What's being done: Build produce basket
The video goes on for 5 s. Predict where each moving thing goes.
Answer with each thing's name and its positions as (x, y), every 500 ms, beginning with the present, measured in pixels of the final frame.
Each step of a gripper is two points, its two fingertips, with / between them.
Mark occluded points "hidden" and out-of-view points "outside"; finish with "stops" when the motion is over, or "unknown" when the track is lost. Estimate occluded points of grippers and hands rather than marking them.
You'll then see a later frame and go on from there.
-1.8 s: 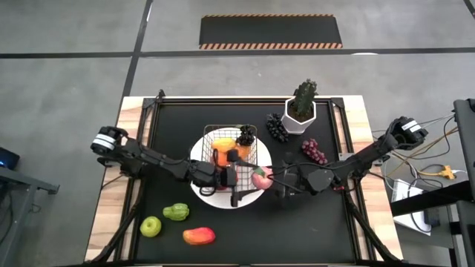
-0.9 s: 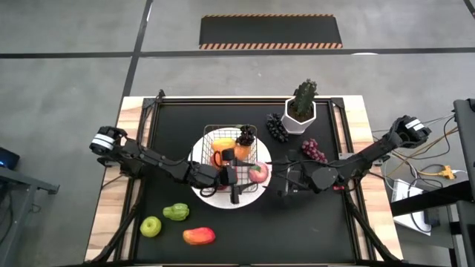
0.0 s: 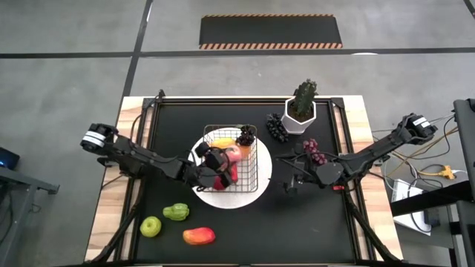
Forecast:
oblong orange produce: (242, 151) (242, 151) (242, 151) (243, 156) (243, 162) stops
left gripper: (229, 148)/(237, 161) (225, 143)/(236, 154) (225, 142)/(235, 153) (225, 144)/(235, 155) (225, 145)/(234, 158) (223, 143)/(237, 153) (218, 140)/(237, 153) (217, 144)/(236, 156) (219, 179)/(229, 187) (209, 210)/(211, 224) (203, 222)/(200, 241)

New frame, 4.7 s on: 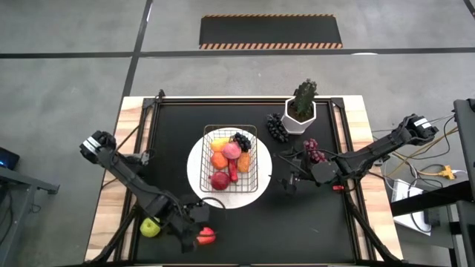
red mango: (199, 236) (199, 236) (199, 236) (199, 236) (199, 236) (203, 233) (212, 221) (224, 195) (230, 180) (231, 178) (232, 176)
left gripper: (203, 221)/(200, 239) (203, 222)/(199, 242) (202, 224)/(198, 245) (202, 225)/(197, 246) (203, 227)/(198, 245) (207, 224)/(202, 241) (215, 211)/(211, 230) (223, 185)/(222, 205) (227, 171)/(228, 191) (228, 169)/(229, 189) (227, 165)/(231, 187)
right gripper: (273, 154)/(268, 175) (267, 162)/(266, 184) (261, 170)/(263, 193) (257, 174)/(262, 198) (256, 175)/(261, 198) (255, 175)/(260, 198) (255, 175)/(259, 198) (253, 173)/(255, 199) (242, 167)/(244, 194) (232, 167)/(234, 188) (231, 166)/(233, 184)

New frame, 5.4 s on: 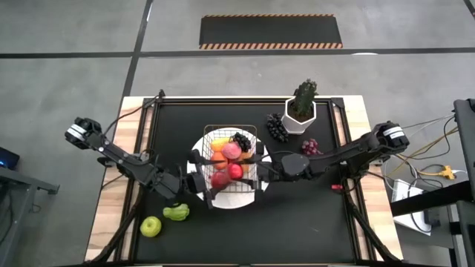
red mango: (235, 171) (238, 168) (240, 171) (238, 182) stops
left gripper: (226, 161)/(232, 183) (218, 154)/(226, 175) (218, 154)/(226, 175) (218, 154)/(226, 175) (222, 175)/(225, 197) (213, 186)/(212, 209) (196, 199)/(193, 220) (182, 205)/(179, 225) (177, 203)/(171, 223) (178, 204)/(173, 221) (186, 202)/(182, 219)
right gripper: (233, 162)/(233, 179) (237, 160)/(235, 176) (238, 162)/(237, 177) (236, 155)/(237, 180) (246, 154)/(244, 175) (250, 153)/(248, 174) (251, 153)/(249, 174) (251, 153)/(249, 174) (252, 154)/(249, 174) stops

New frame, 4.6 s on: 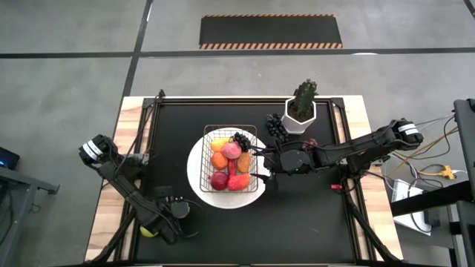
green chayote: hidden hidden (203, 207) (215, 189) (224, 173) (229, 167) (231, 167) (233, 175) (236, 171) (238, 164) (240, 162)
left gripper: (178, 205)/(174, 220) (188, 202)/(184, 219) (198, 199)/(195, 218) (211, 181)/(212, 199) (219, 167)/(223, 183) (223, 162)/(229, 177) (225, 162)/(231, 177) (228, 168)/(231, 185) (227, 165)/(231, 182) (226, 160)/(231, 176) (220, 152)/(228, 169)
right gripper: (252, 154)/(249, 174) (251, 158)/(250, 179) (250, 162)/(251, 183) (241, 165)/(243, 187) (235, 163)/(236, 186) (233, 160)/(234, 183) (233, 158)/(233, 180) (233, 164)/(233, 185) (235, 161)/(234, 181) (238, 155)/(236, 173) (239, 154)/(237, 171)

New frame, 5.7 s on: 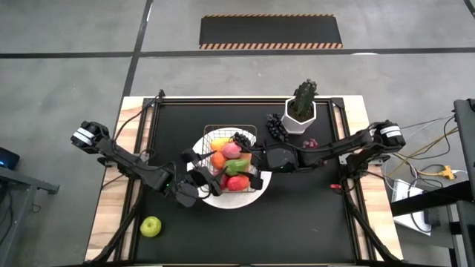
green apple: (151, 226) (151, 226) (151, 226) (151, 226) (151, 226) (151, 226) (151, 226) (151, 227) (166, 231) (186, 218) (199, 176)
left gripper: (217, 151)/(228, 167) (220, 173)/(229, 191) (223, 194)/(217, 212) (181, 206)/(178, 225) (162, 212)/(157, 232) (158, 215)/(150, 235) (156, 216)/(149, 235) (156, 218)/(149, 236) (170, 222)/(165, 240) (189, 210)/(186, 227) (200, 168)/(201, 186)
right gripper: (239, 149)/(237, 173) (250, 145)/(248, 166) (250, 153)/(249, 174) (250, 153)/(249, 174) (250, 153)/(249, 174) (250, 153)/(249, 174) (250, 153)/(249, 174) (250, 153)/(249, 174) (252, 153)/(252, 174) (257, 152)/(258, 174) (266, 151)/(266, 173)

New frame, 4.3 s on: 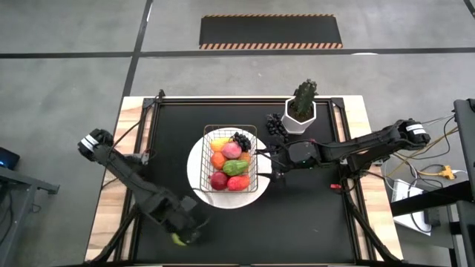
green apple: (181, 235) (194, 193) (207, 151) (213, 135) stops
left gripper: (185, 226)/(180, 244) (196, 185)/(195, 202) (206, 143)/(209, 161) (212, 128)/(216, 145) (211, 131)/(216, 149) (223, 146)/(225, 167) (245, 168)/(241, 191) (247, 171)/(243, 192) (246, 171)/(243, 192) (240, 159)/(240, 181) (231, 151)/(230, 176)
right gripper: (254, 153)/(255, 174) (262, 151)/(263, 173) (271, 150)/(270, 172) (274, 149)/(273, 171) (274, 149)/(273, 171) (274, 149)/(273, 171) (274, 149)/(273, 171) (274, 149)/(273, 171) (287, 143)/(283, 164) (302, 141)/(298, 159) (300, 140)/(295, 158)

